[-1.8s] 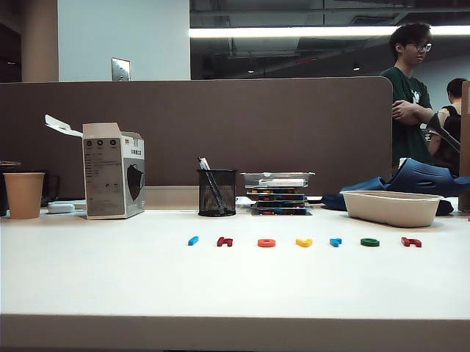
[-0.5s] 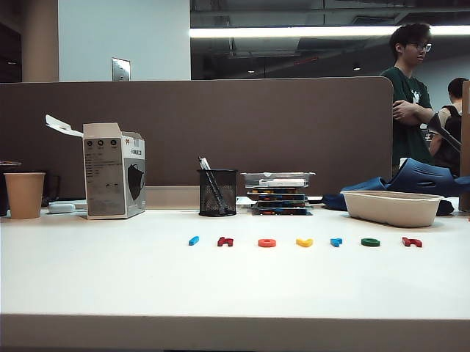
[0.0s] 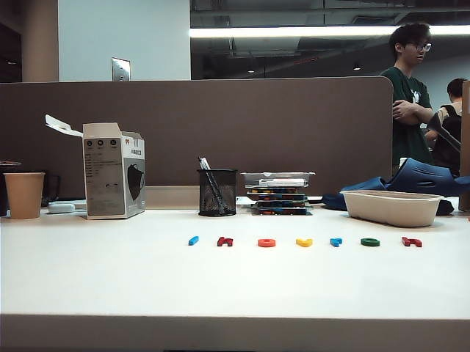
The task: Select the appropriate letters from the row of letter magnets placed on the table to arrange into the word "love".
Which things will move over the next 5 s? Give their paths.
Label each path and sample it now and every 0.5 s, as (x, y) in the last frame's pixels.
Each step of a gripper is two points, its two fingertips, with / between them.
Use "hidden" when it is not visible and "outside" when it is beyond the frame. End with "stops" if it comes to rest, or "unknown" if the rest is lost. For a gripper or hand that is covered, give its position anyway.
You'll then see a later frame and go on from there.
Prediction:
robot's right gripper: outside outside outside outside outside (293, 52)/(304, 58) (203, 138)/(229, 147) (174, 194)/(207, 198) (175, 222)/(208, 224) (172, 235)/(205, 236) (173, 238)/(192, 239)

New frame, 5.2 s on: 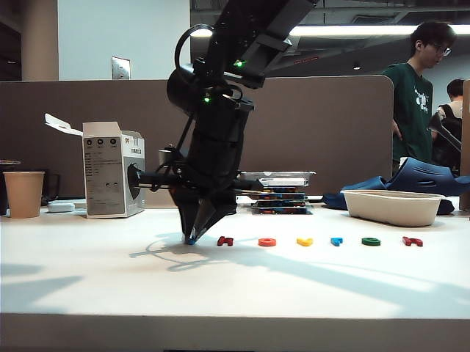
blue letter l magnet: (190, 240) (188, 248) (199, 258) (218, 262) (258, 259) stops
robot's right gripper: (184, 239)/(194, 238) (187, 244)/(191, 244) (201, 263)/(205, 263) (220, 266)/(224, 266) (259, 263)/(264, 263) (257, 264)/(271, 262) (249, 265)/(276, 261) (241, 267)/(279, 263) (247, 229)/(284, 227) (249, 190)/(281, 189) (246, 207)/(276, 207)

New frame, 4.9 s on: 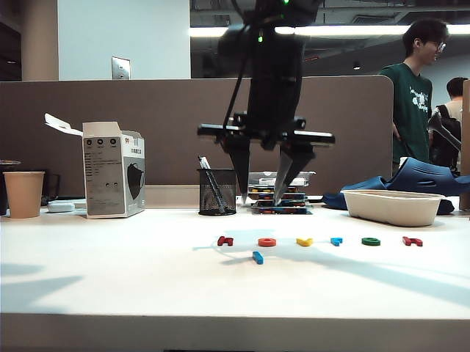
orange-red letter o magnet: (267, 243) (267, 243) (267, 243) (267, 242) (267, 242) (272, 242) (286, 244) (300, 245) (310, 242) (307, 249) (306, 253)
robot's right gripper: (245, 199)/(275, 200) (248, 234)/(278, 233) (252, 240)/(282, 240) (254, 240)/(280, 240) (258, 240)/(276, 240) (260, 241)/(277, 241) (279, 242)/(296, 240) (293, 244)/(311, 241) (300, 242)/(318, 237) (298, 241)/(316, 237) (296, 205)/(323, 200)

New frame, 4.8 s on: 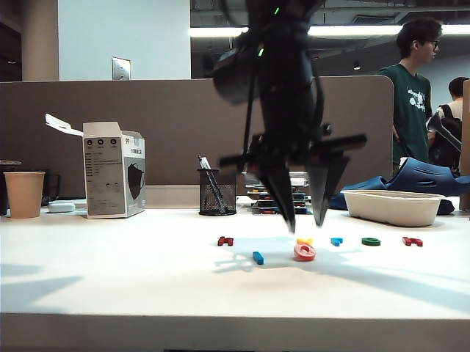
yellow letter v magnet: (304, 242) (304, 242) (304, 242) (304, 242) (304, 242) (306, 243) (308, 243) (312, 244) (319, 246) stops
robot's right gripper: (293, 233)/(318, 227) (271, 161)/(296, 163) (274, 227)/(299, 225) (277, 222)/(298, 221) (289, 223)/(308, 224) (288, 234)/(306, 235) (291, 241)/(305, 241) (294, 241)/(304, 241) (299, 242)/(304, 242) (300, 242)/(305, 242) (301, 243)/(308, 243)

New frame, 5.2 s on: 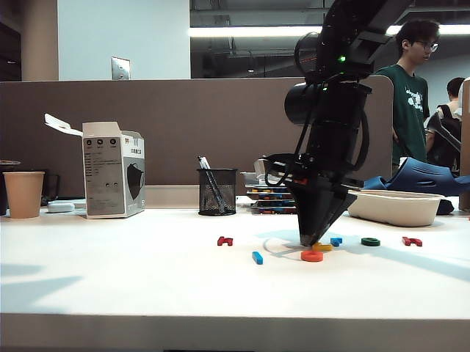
yellow letter v magnet: (322, 247) (327, 249) (341, 253) (354, 256) (365, 260) stops
robot's right gripper: (304, 244)/(310, 244) (311, 246)/(318, 246) (330, 250)/(337, 250) (343, 253)/(349, 253) (351, 255)/(357, 255) (336, 242)/(342, 242) (320, 170)/(326, 171) (338, 59)/(344, 61) (408, 62)/(418, 62) (375, 176)/(385, 177) (379, 246)/(381, 247)

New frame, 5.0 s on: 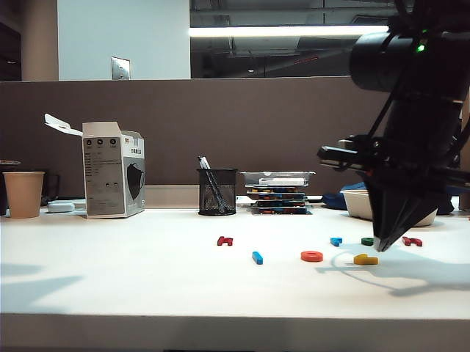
yellow letter v magnet: (365, 260) (362, 260) (358, 261) (356, 261) stops
robot's right gripper: (378, 246)/(381, 247) (377, 257)/(379, 258) (369, 261)/(372, 262) (370, 262)/(373, 262) (370, 264)/(372, 265) (395, 260)/(398, 261) (369, 176)/(385, 179) (361, 207)/(380, 207) (362, 230)/(384, 228) (357, 227)/(381, 226) (355, 236)/(379, 235)

